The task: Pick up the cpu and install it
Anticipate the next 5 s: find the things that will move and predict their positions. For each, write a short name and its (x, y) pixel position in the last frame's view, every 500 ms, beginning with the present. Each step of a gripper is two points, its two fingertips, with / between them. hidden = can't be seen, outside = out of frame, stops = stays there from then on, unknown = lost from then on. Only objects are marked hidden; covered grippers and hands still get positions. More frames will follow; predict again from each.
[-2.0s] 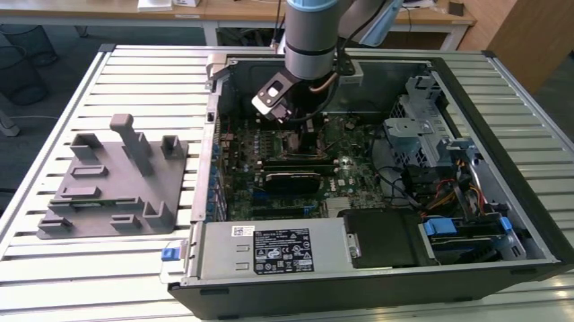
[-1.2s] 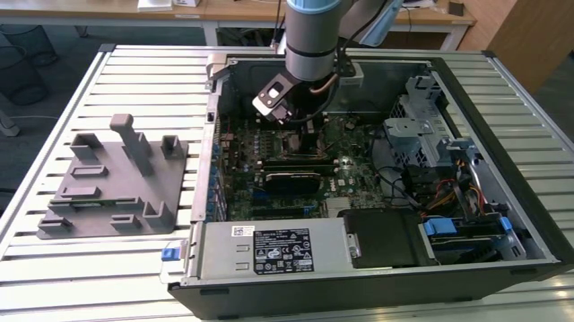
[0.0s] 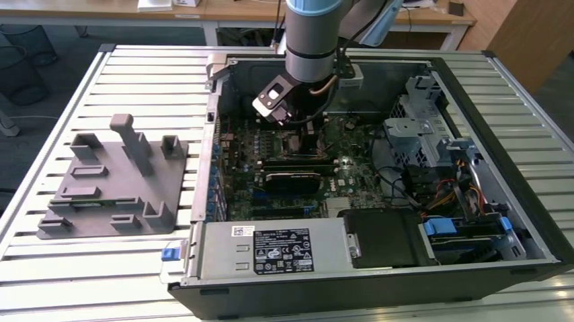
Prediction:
gripper: (303, 156)/(300, 141) (303, 156)/(300, 141) (303, 157)/(300, 139) (303, 155)/(300, 138) (303, 152)/(301, 139) (302, 149)/(301, 142) (302, 145)/(302, 145) stops

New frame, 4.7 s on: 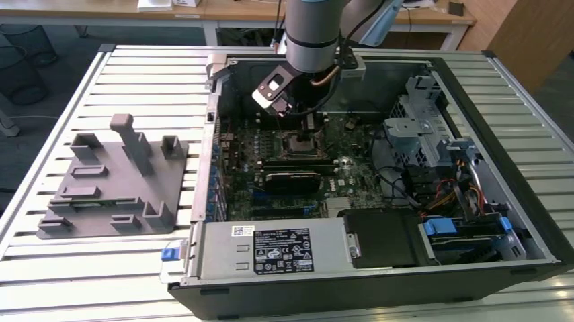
gripper: (302, 143)/(302, 143) (302, 143)/(302, 143) (302, 142)/(302, 142) (302, 139)/(302, 139) (302, 135)/(302, 134) (303, 130)/(303, 130) (303, 127)/(303, 127) (303, 127)/(303, 127) (303, 128)/(303, 128) (308, 128)/(308, 128) (308, 127)/(308, 127)

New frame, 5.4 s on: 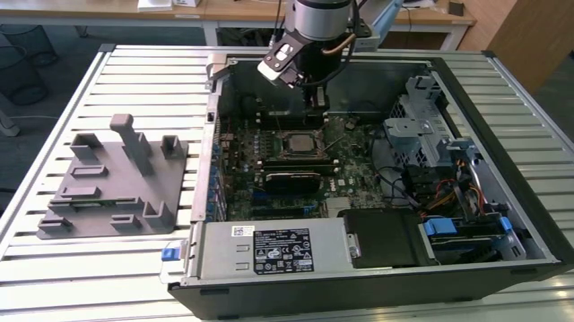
gripper: (310, 126)/(310, 126) (318, 126)/(318, 126) (321, 125)/(320, 125) (323, 124)/(323, 124) (330, 124)/(330, 124) (336, 124)/(336, 124) (341, 124)/(341, 124) (344, 124)/(344, 124) (347, 125)/(347, 124) (350, 126)/(350, 126) (351, 128)/(351, 128)

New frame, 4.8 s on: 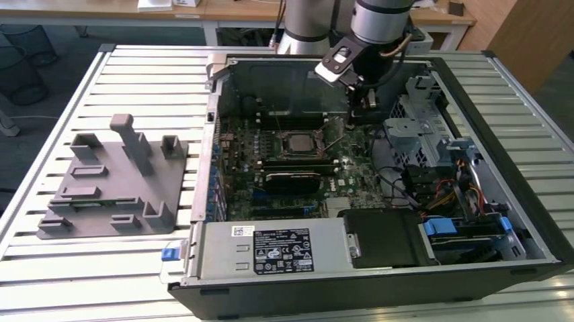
gripper: (351, 127)/(351, 127) (352, 129)/(352, 129) (351, 132)/(351, 131) (350, 134)/(350, 134) (348, 136)/(348, 136) (344, 136)/(344, 136) (340, 137)/(340, 137) (337, 137)/(337, 137) (334, 138)/(334, 138) stops

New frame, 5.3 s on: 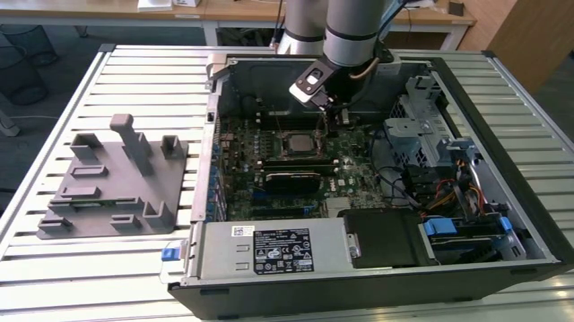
metal CPU socket locking lever: (322, 140) (321, 140) (319, 140) (317, 140) (315, 141) (312, 142) (310, 142) (307, 144) (304, 146) (303, 148) (302, 150)
gripper: (330, 140)/(330, 140) (328, 141)/(328, 140) (326, 141)/(326, 141) (323, 142)/(323, 141) (314, 143)/(314, 142) (308, 143)/(307, 143) (303, 143)/(302, 143) (295, 143)/(295, 143) (291, 143)/(291, 143) (287, 145)/(287, 145) (287, 146)/(287, 146)

